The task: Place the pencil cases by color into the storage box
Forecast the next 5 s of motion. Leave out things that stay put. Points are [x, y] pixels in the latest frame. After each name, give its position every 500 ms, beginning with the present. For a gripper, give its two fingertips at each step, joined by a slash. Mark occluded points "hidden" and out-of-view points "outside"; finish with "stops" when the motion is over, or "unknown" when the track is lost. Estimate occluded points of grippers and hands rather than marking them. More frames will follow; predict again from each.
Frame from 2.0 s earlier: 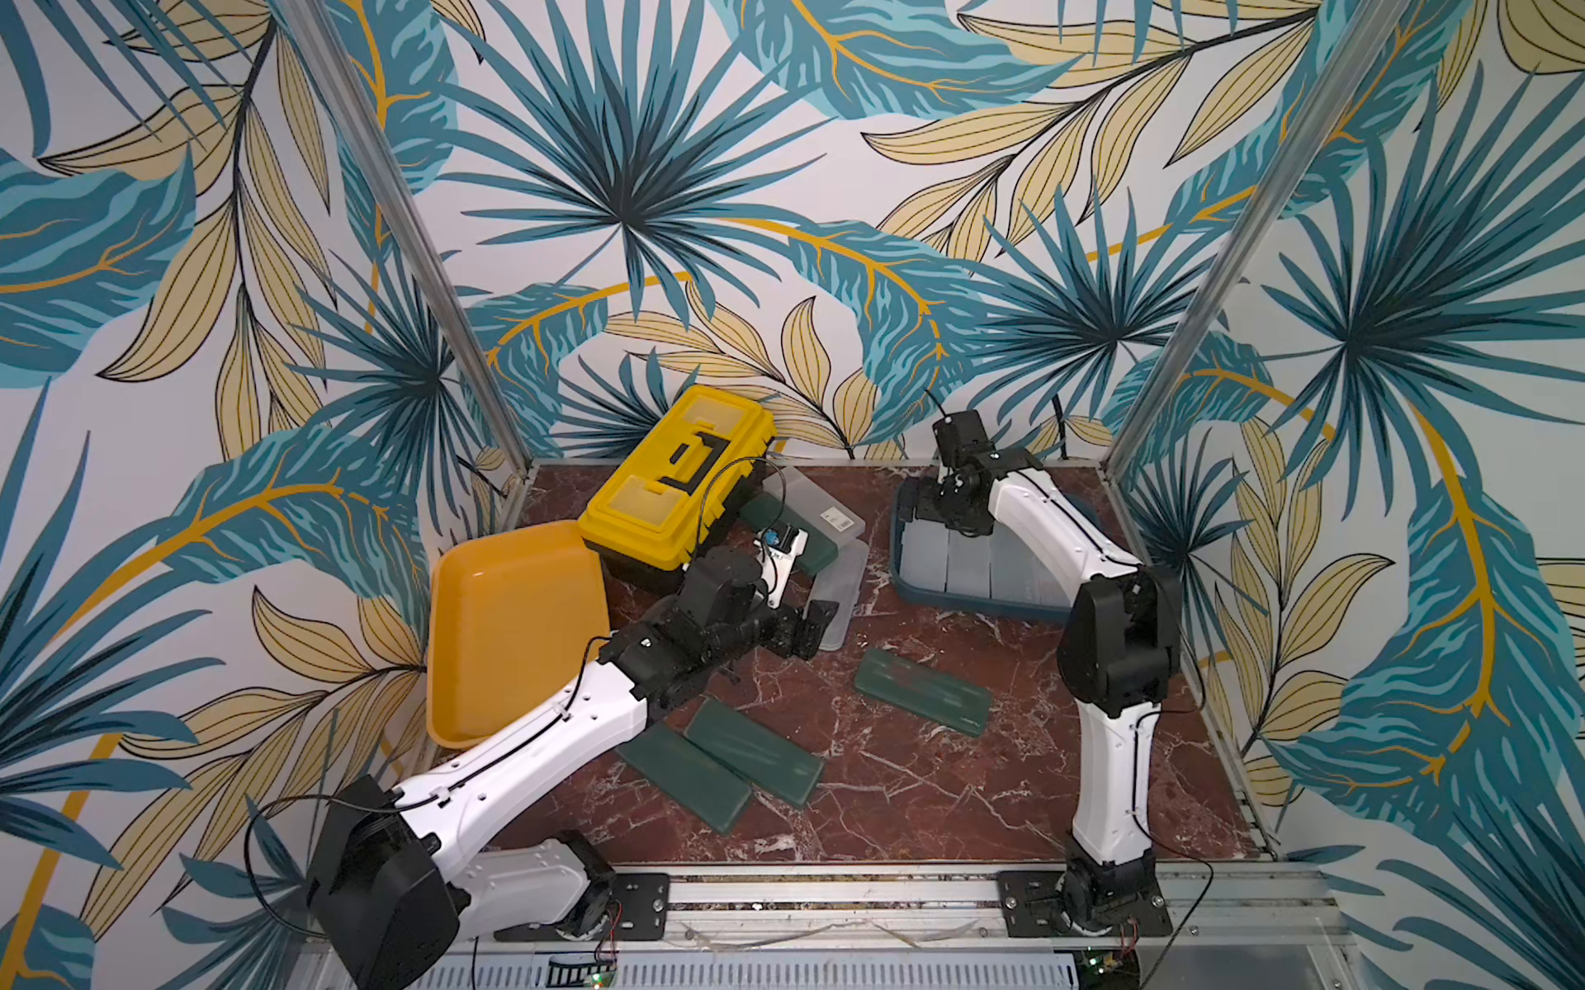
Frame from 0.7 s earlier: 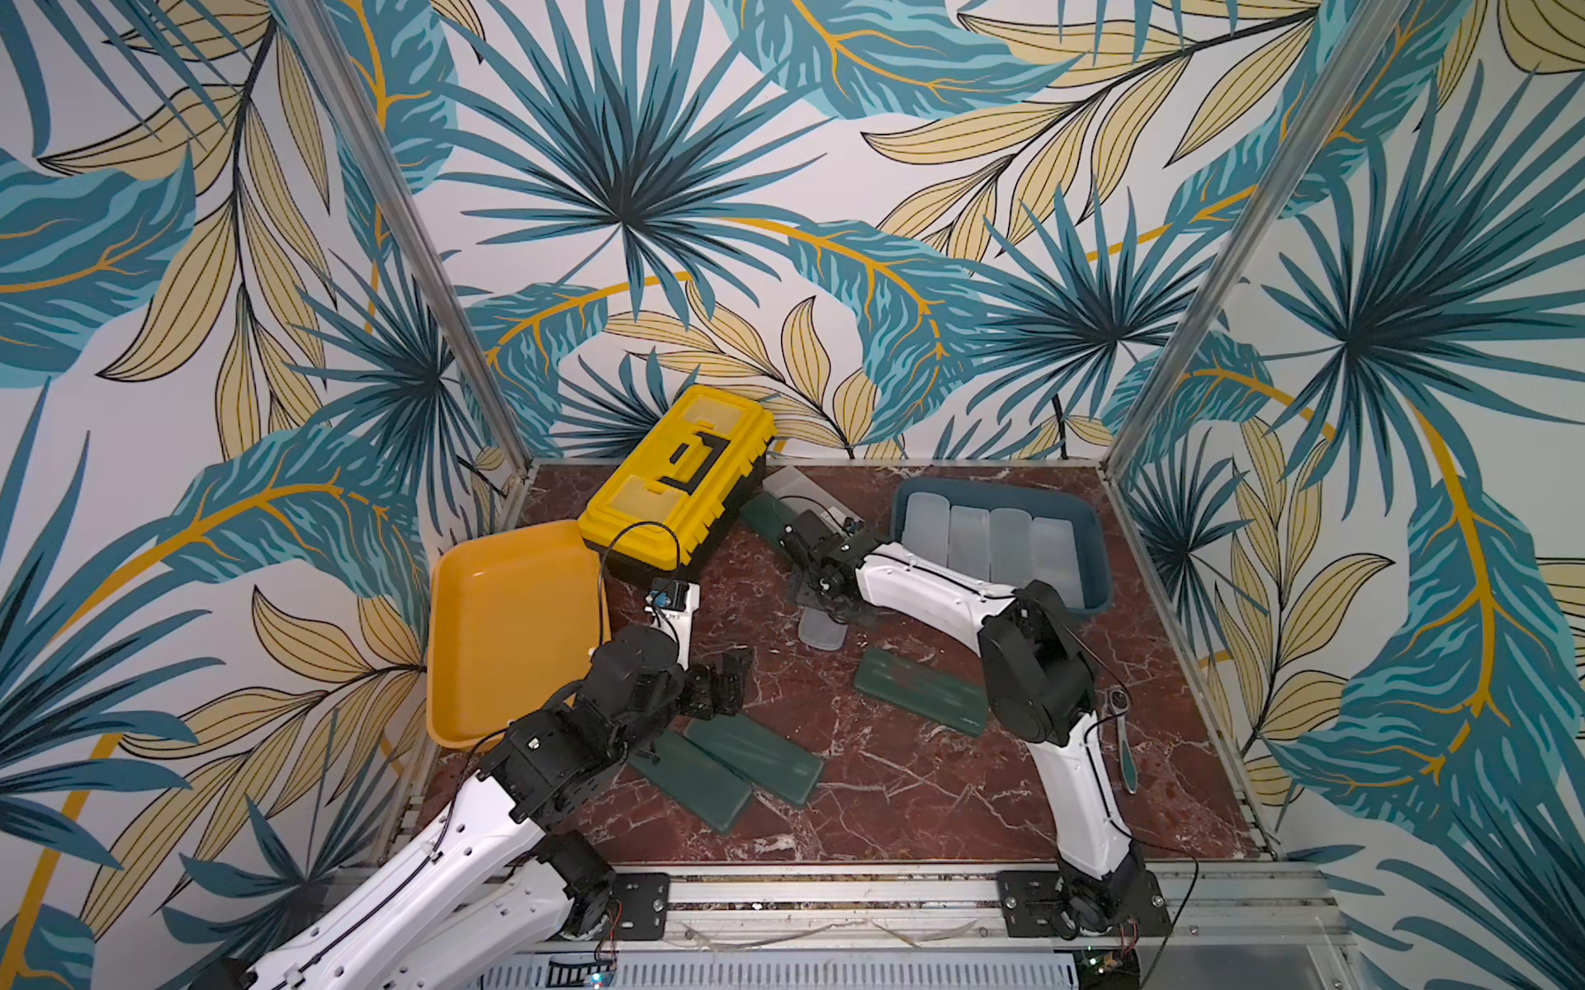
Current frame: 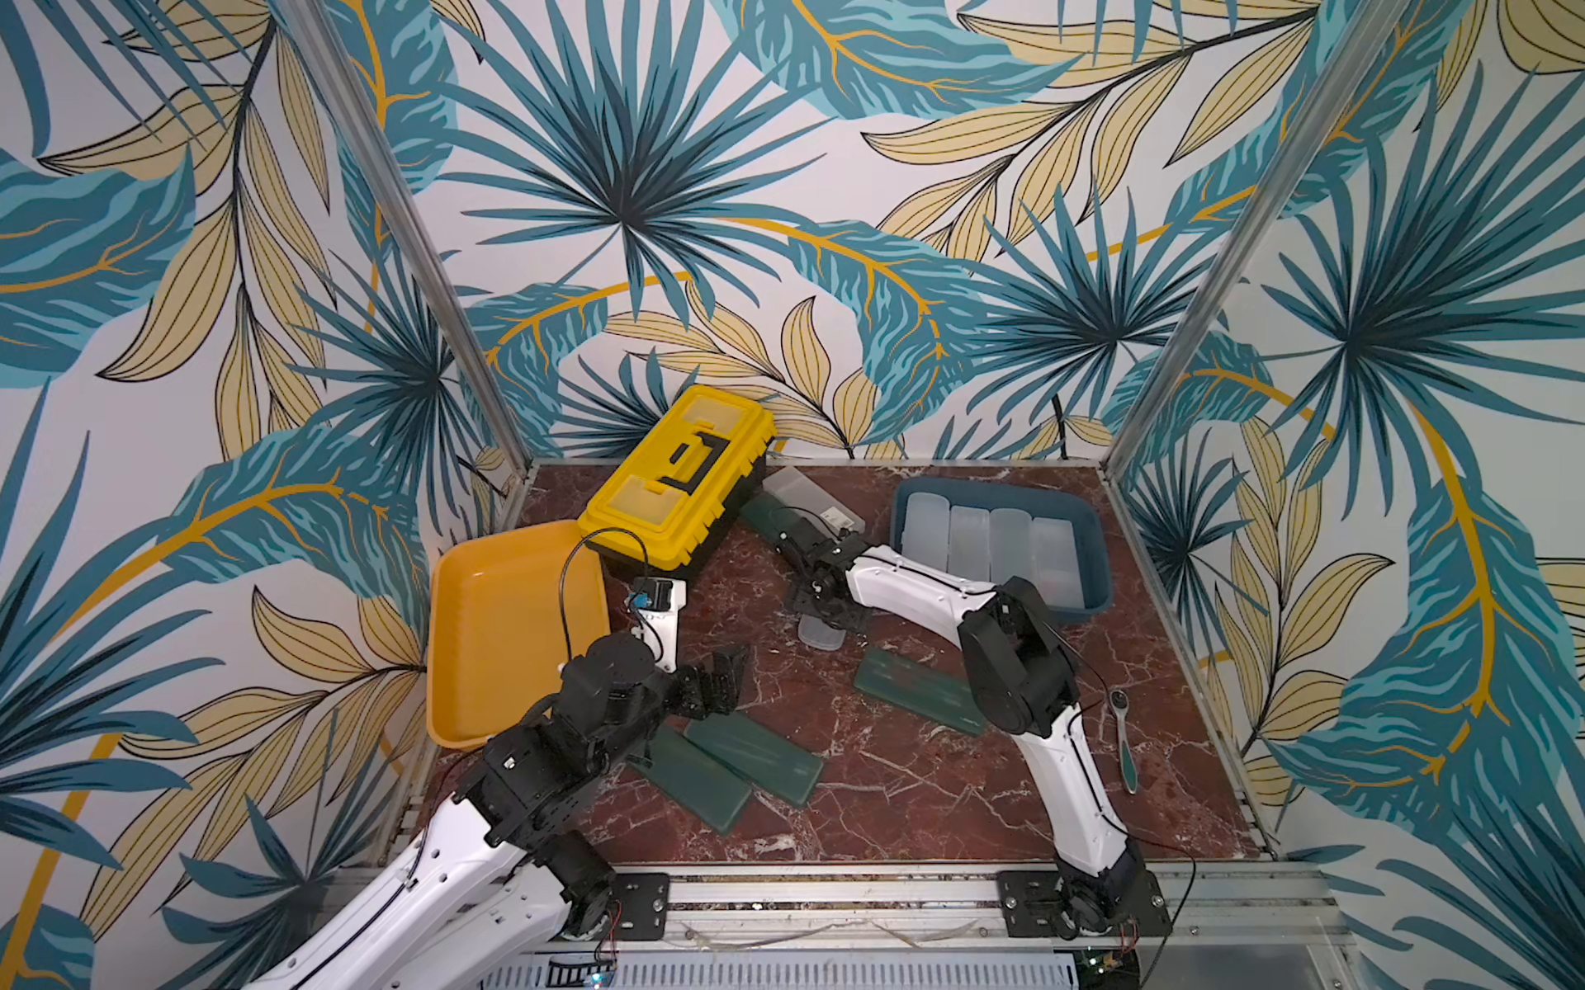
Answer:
plain translucent pencil case: [827, 594] [830, 594] [842, 601] [857, 574] [934, 554] [980, 545] stops
left gripper: [748, 646]/[738, 700] [741, 643]/[731, 700] [741, 643]/[731, 700] [758, 641]/[748, 693] [803, 629]/[791, 674] [834, 617]/[821, 660] [840, 611]/[827, 656] [840, 611]/[827, 656] [840, 611]/[827, 656] [825, 603]/[817, 648] [778, 574]/[775, 616]
right gripper: [802, 592]/[849, 599] [805, 592]/[852, 599] [817, 599]/[867, 609] [832, 572]/[882, 582] [906, 553]/[956, 565] [954, 545]/[1002, 556] [956, 551]/[1004, 560] [950, 554]/[1000, 562] [944, 557]/[996, 564] [925, 522]/[971, 529] [849, 517]/[889, 522]

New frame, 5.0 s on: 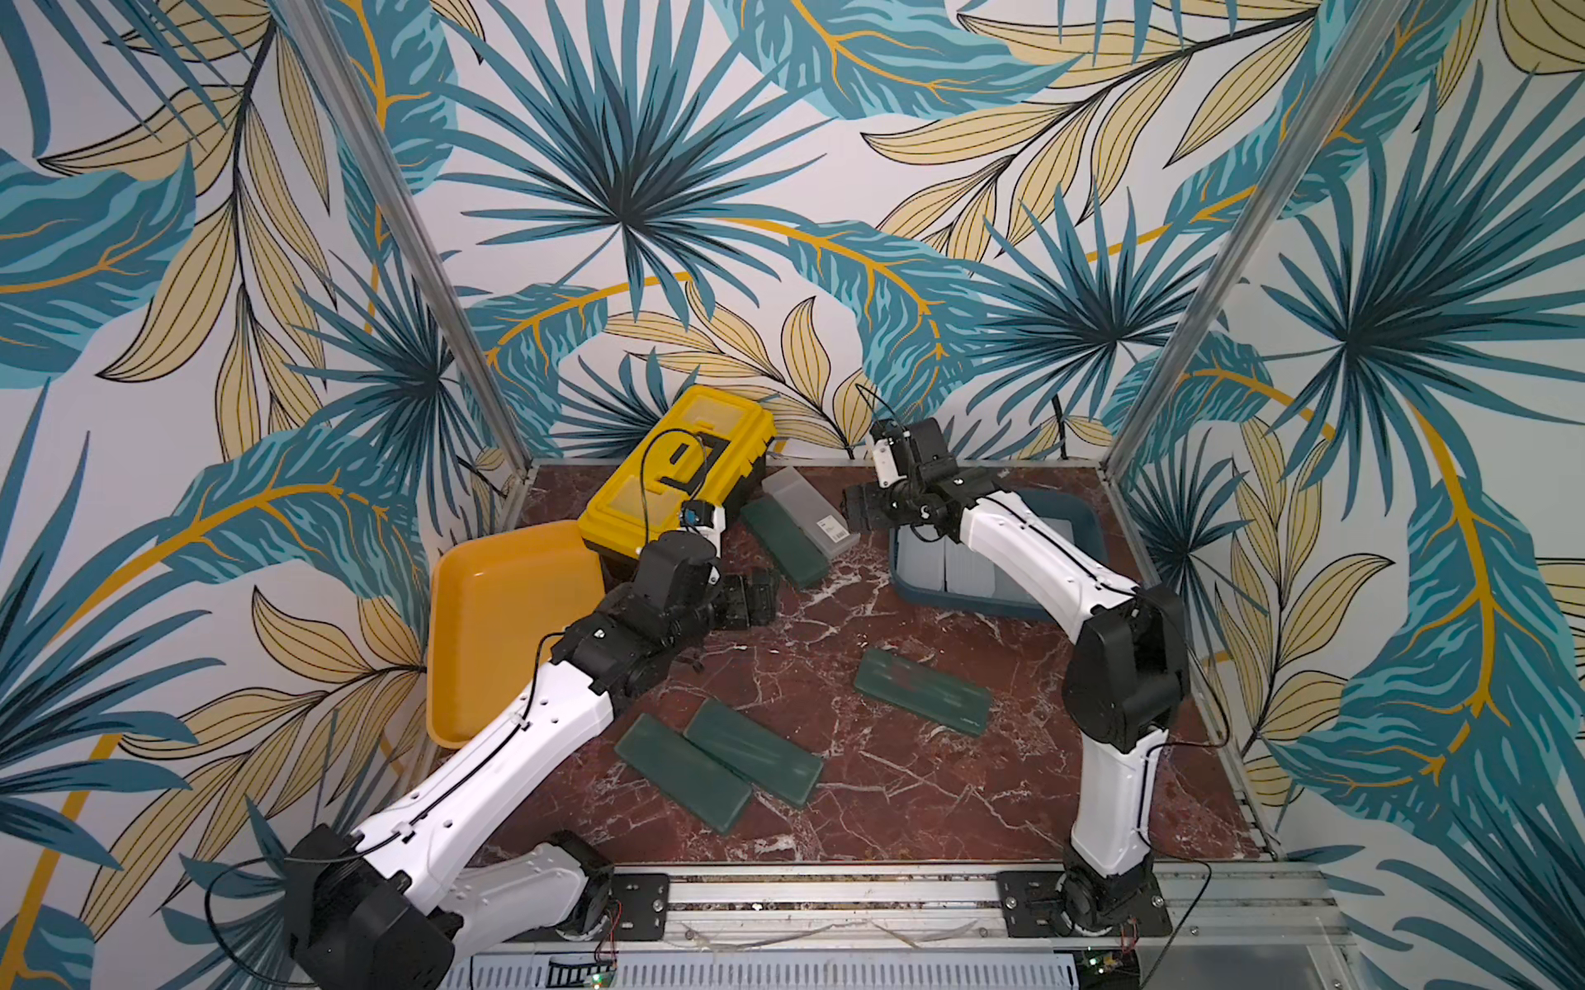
left gripper: [778, 574]/[775, 616] [760, 585]/[757, 629] [742, 597]/[739, 641] stops
right gripper: [849, 517]/[889, 522] [834, 520]/[872, 521] [818, 522]/[855, 520] [809, 524]/[850, 516] [803, 525]/[845, 511] [804, 528]/[846, 512] [805, 524]/[847, 509] [805, 532]/[847, 515] stops

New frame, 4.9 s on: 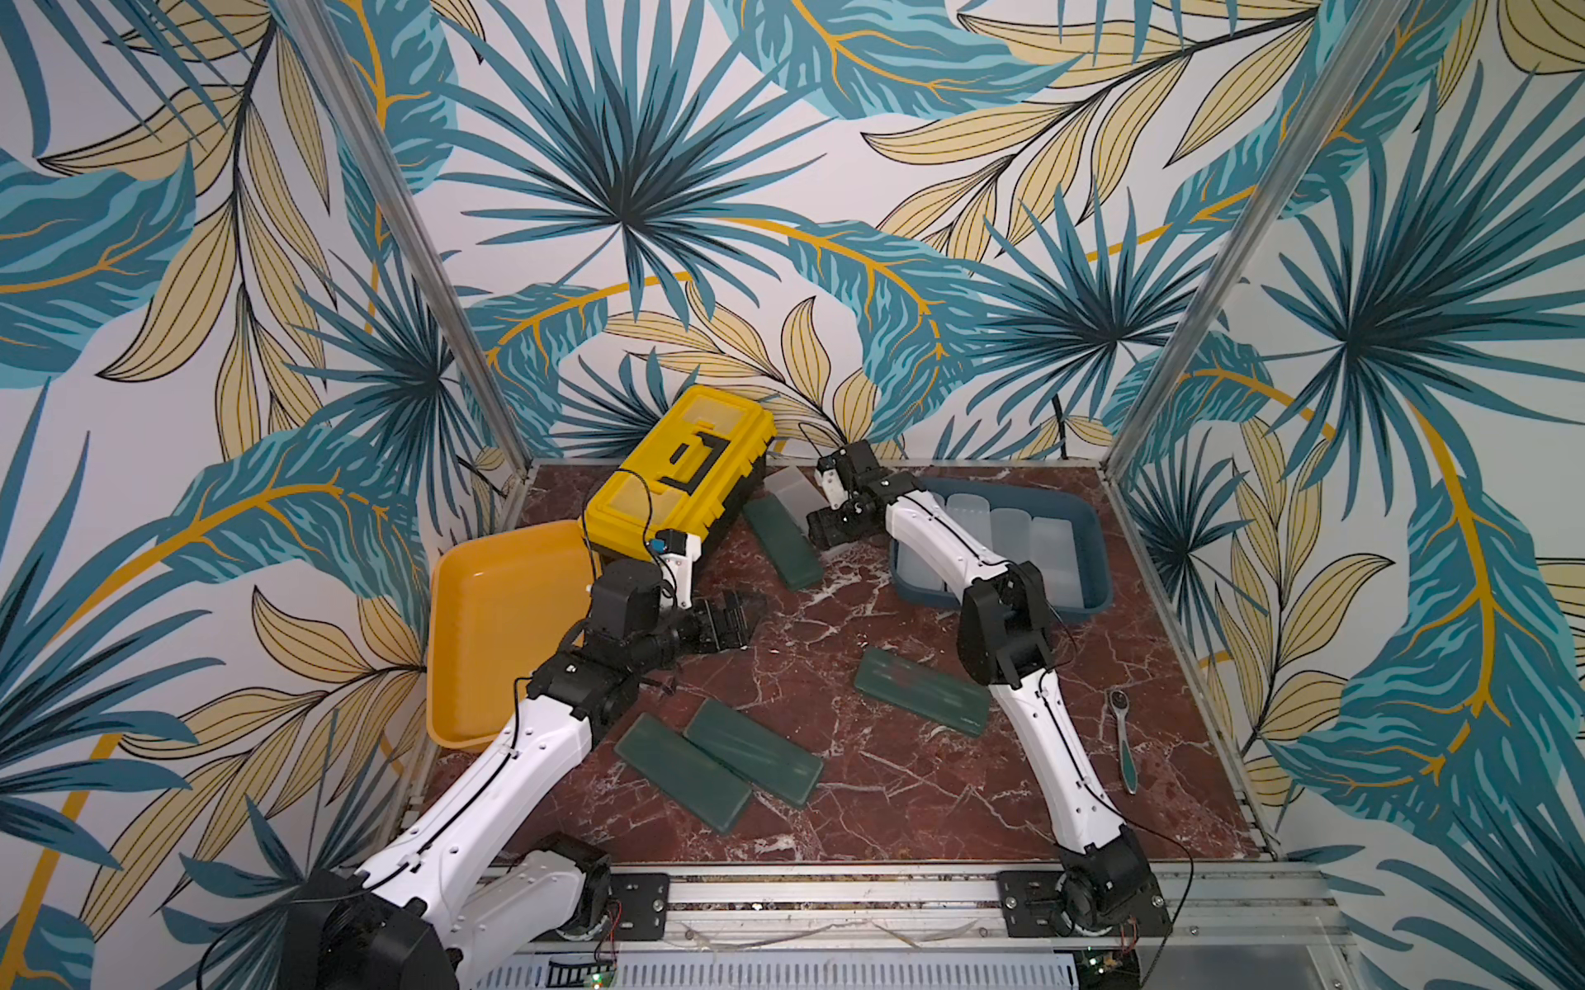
translucent pencil case with label: [810, 512] [820, 518] [832, 535] [842, 557] [847, 562] [847, 562] [847, 562] [847, 562] [847, 562] [847, 554] [855, 520]
left gripper: [753, 594]/[750, 641] [753, 594]/[750, 641] [753, 594]/[748, 643] [750, 596]/[748, 643] [745, 596]/[743, 643] [774, 610]/[767, 655] [802, 624]/[790, 666] stops
right gripper: [810, 537]/[849, 520] [817, 544]/[858, 532] [822, 562]/[867, 552] [822, 587]/[872, 579] [817, 544]/[867, 540] [816, 541]/[866, 536] [815, 537]/[864, 532] [816, 541]/[866, 536] [818, 544]/[867, 540] [820, 538]/[868, 533] [831, 507]/[880, 503]

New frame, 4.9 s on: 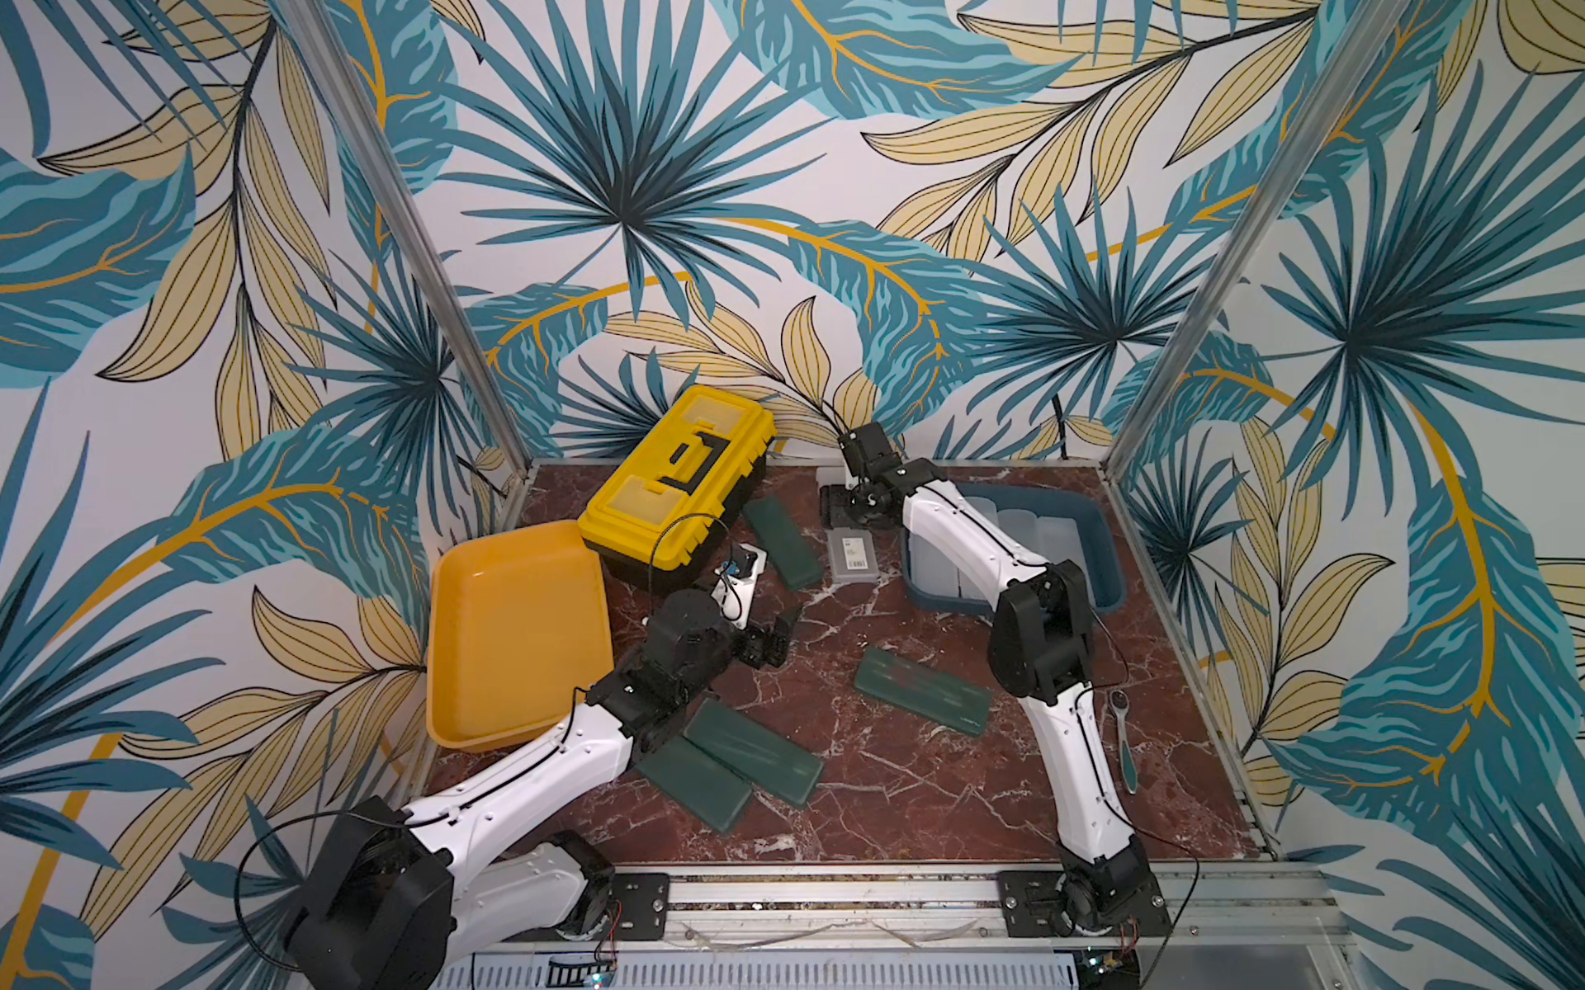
translucent pencil case with label: [847, 525] [889, 502] [978, 537] [1020, 536] stops
left gripper: [797, 619]/[785, 661] [800, 616]/[785, 663] [815, 641]/[800, 681] [861, 660]/[842, 701] [888, 671]/[863, 713] stops
right gripper: [822, 512]/[872, 507] [864, 485]/[911, 485] [954, 517]/[1000, 520] [995, 519]/[1042, 521] [1006, 524]/[1054, 526] [1006, 523]/[1054, 526] [1000, 525]/[1050, 527] [996, 517]/[1046, 521] [1001, 501]/[1049, 506] [1000, 512]/[1047, 517] [1000, 524]/[1045, 527]

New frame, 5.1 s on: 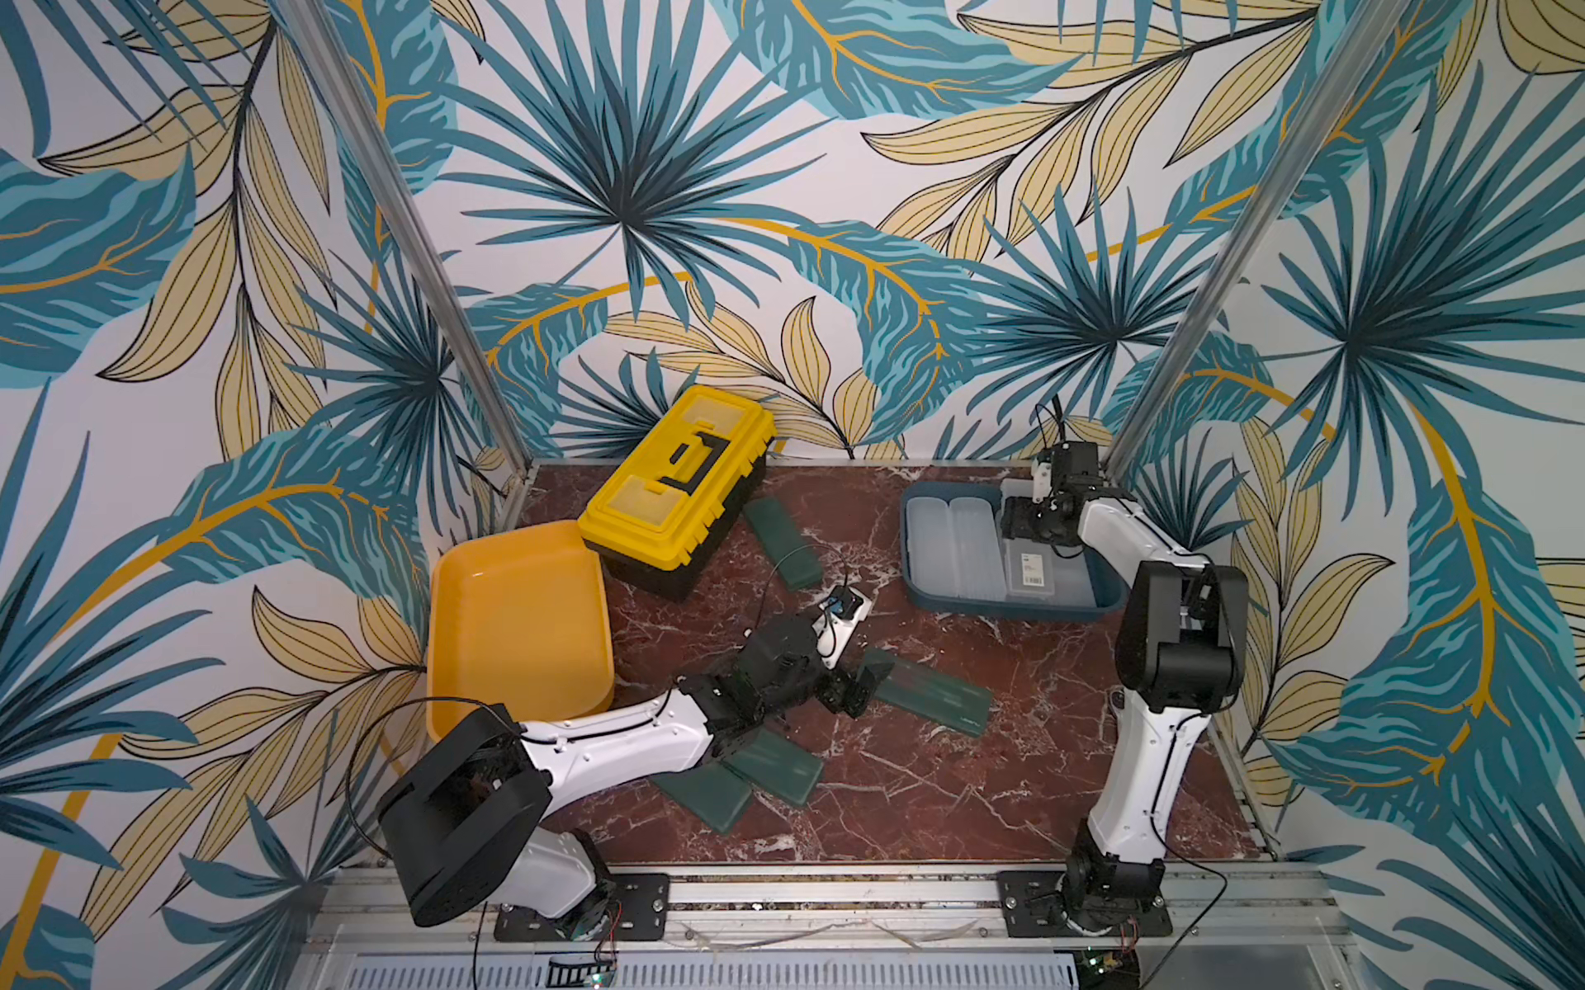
left gripper: [889, 666]/[862, 710] [889, 669]/[862, 714] [889, 671]/[862, 714] [885, 659]/[859, 704] [780, 605]/[773, 648] [667, 569]/[679, 611] [649, 624]/[665, 665] [655, 647]/[669, 683] [666, 647]/[677, 680] [684, 641]/[693, 675] [712, 629]/[717, 666]
right gripper: [1000, 525]/[1045, 527] [1000, 528]/[1043, 531] [998, 528]/[1040, 531] [993, 517]/[1033, 521] [927, 537]/[955, 553] [854, 568]/[871, 596] [822, 593]/[843, 622] [813, 605]/[837, 636] stops

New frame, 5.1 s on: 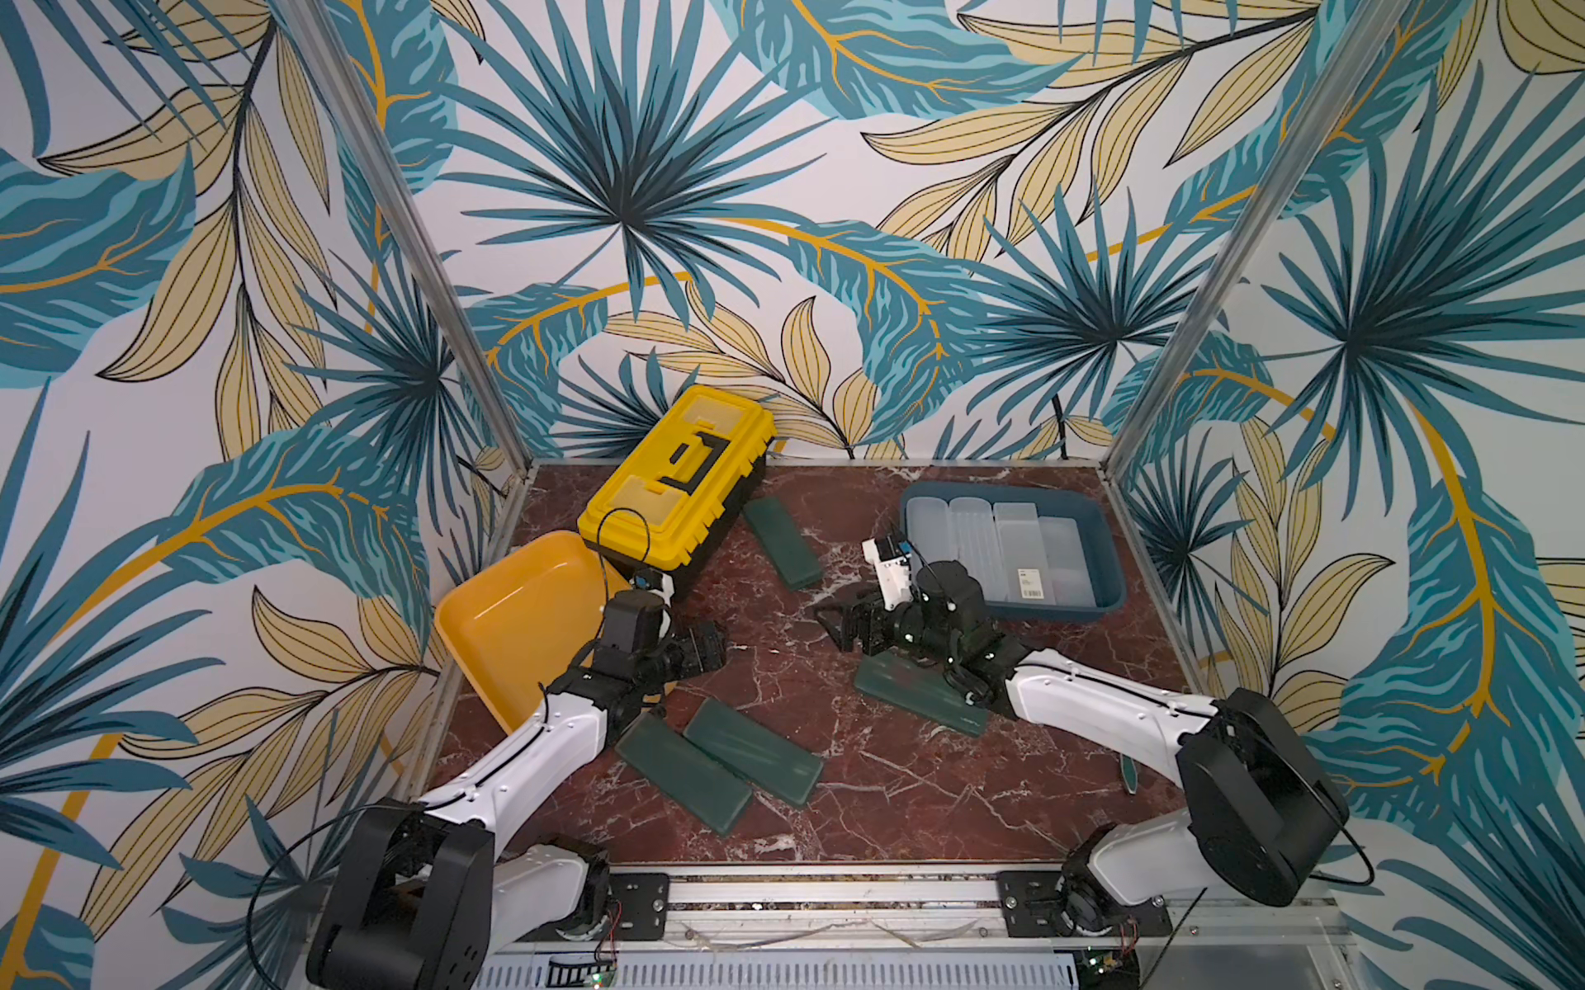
left gripper: [718, 626]/[723, 663] [745, 611]/[745, 648] [708, 636]/[716, 673] [703, 685]/[713, 718] [727, 711]/[717, 753] [725, 737]/[686, 778] [718, 755]/[664, 790] [715, 763]/[661, 794] [709, 767]/[658, 794] [711, 769]/[661, 793] [731, 765]/[679, 790]

